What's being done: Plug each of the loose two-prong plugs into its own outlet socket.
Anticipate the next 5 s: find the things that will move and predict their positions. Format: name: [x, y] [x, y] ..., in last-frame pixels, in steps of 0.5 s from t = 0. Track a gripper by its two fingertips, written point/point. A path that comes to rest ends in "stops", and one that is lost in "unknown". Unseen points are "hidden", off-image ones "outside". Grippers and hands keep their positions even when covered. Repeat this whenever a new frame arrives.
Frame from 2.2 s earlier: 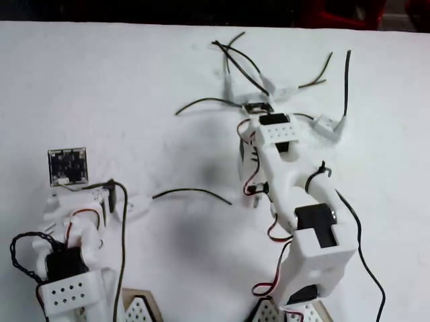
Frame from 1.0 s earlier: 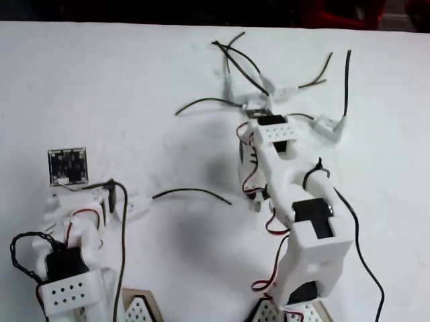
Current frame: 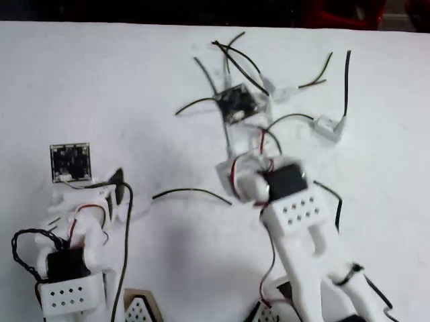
white two-prong plug with black cord: [231, 158] [191, 176] [184, 187] [208, 173] [249, 147] [257, 140] [283, 130] [303, 124] [306, 125] stops
white outlet socket with black cord: [136, 206] [136, 206] [136, 206] [136, 206] [136, 206] [136, 206] [153, 193] [177, 185] [195, 186] [191, 181] [176, 159]
left gripper: [87, 176]/[121, 168] [86, 141]/[122, 137] [141, 145]/[173, 164] [143, 159]/[177, 189] [112, 172]/[146, 198] [122, 191]/[137, 218] [143, 186]/[153, 206] [168, 180]/[179, 197] [186, 180]/[198, 198] [182, 175]/[196, 196] [168, 151]/[178, 170]
right gripper: [226, 166]/[236, 161] [184, 175]/[195, 171] [175, 189]/[186, 179] [196, 172]/[207, 165] [237, 139]/[249, 138] [247, 133]/[259, 132] [274, 122]/[285, 123] [294, 114]/[305, 116] [298, 113]/[309, 116] stops

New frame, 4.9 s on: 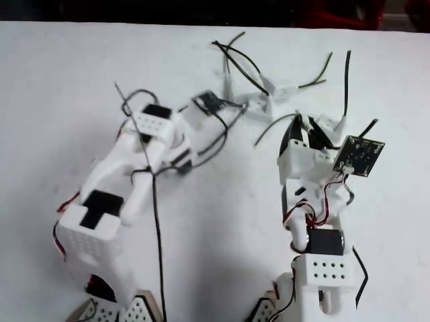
white two-prong plug with black cord: [306, 125] [306, 125] [306, 125] [306, 125] [306, 125] [301, 128] [272, 143] [244, 158] [223, 169] [213, 173] [203, 176]
white outlet socket with black cord: [177, 160] [175, 156] [173, 152] [185, 157] [202, 165] [214, 171] stops
left gripper: [168, 152]/[178, 171] [167, 148]/[175, 167] [166, 144]/[173, 164] [177, 148]/[186, 167] [190, 155]/[205, 172] [193, 163]/[211, 177] [154, 172]/[170, 181] [114, 182]/[130, 185] [91, 189]/[106, 189] [92, 193]/[107, 193] [93, 197]/[109, 197]
right gripper: [298, 113]/[309, 116] [298, 113]/[309, 116] [298, 113]/[309, 116] [298, 113]/[309, 116] [298, 113]/[309, 116] [292, 117]/[303, 119] [263, 136]/[274, 135] [233, 154]/[244, 151] [213, 169]/[224, 164] [207, 176]/[217, 170] [201, 184]/[210, 176]

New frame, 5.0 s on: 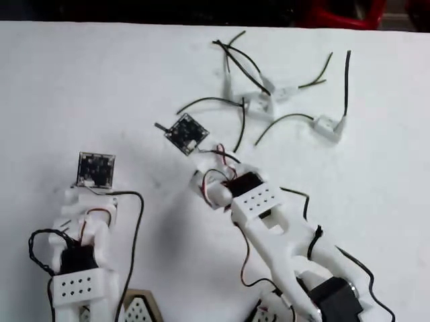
left gripper: [93, 197]/[109, 197] [93, 197]/[109, 197] [93, 197]/[109, 197] [93, 197]/[109, 197] [94, 197]/[113, 197] [96, 196]/[117, 197] [97, 195]/[120, 197] [112, 201]/[133, 204] [93, 204]/[114, 203] stops
right gripper: [201, 184]/[210, 176] [200, 184]/[210, 177] [200, 187]/[209, 179] [198, 188]/[209, 179] [219, 188]/[229, 182] [239, 188]/[248, 185] [255, 191]/[263, 190] [255, 203]/[263, 202] [256, 214]/[264, 212] stops

